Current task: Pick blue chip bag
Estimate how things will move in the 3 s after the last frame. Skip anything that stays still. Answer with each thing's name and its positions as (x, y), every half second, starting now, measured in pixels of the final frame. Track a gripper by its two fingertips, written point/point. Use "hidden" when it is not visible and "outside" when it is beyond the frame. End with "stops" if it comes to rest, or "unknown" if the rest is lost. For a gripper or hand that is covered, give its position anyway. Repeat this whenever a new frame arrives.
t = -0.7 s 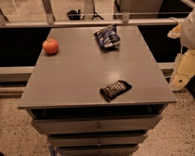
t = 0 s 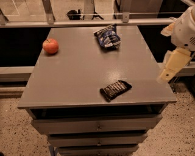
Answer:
blue chip bag: (108, 37) (108, 37) (108, 37) (107, 37) (107, 36) (108, 34) (109, 31)
robot gripper: (159, 81)/(161, 33) (140, 63)/(144, 34) (122, 45)/(127, 34) (107, 42)/(113, 32) (103, 42)/(108, 31) (105, 39)/(109, 31) (110, 33)/(112, 29)

